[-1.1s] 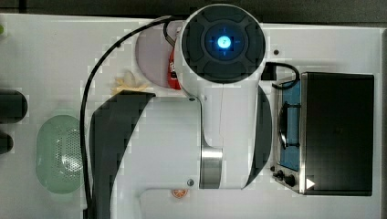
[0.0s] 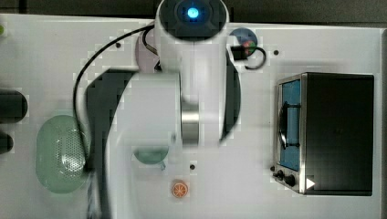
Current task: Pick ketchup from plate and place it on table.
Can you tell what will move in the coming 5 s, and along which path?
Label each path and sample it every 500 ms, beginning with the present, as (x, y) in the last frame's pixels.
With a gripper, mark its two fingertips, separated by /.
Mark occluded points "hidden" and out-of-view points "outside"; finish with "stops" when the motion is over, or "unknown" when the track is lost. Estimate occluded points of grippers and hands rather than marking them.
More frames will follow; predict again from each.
red ketchup bottle: hidden hidden hidden (178, 59) (176, 54) (178, 48) (193, 42) (227, 63) (229, 104) (218, 115) (215, 115)
gripper: (204, 102)/(172, 83) (199, 100)/(172, 91) (194, 77)/(168, 74) (187, 75)/(164, 74) (184, 75)/(167, 74) (186, 69)/(168, 68) (198, 66)/(176, 63) (228, 95)/(203, 87) (229, 134)/(210, 126) (217, 135)/(199, 128) (220, 135)/(195, 126)

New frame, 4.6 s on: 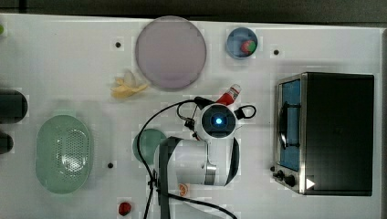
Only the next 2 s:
gripper: (216, 135)/(197, 128) (221, 134)/(196, 123) (224, 124)/(197, 104) (225, 118)/(193, 92) (227, 132)/(191, 103)

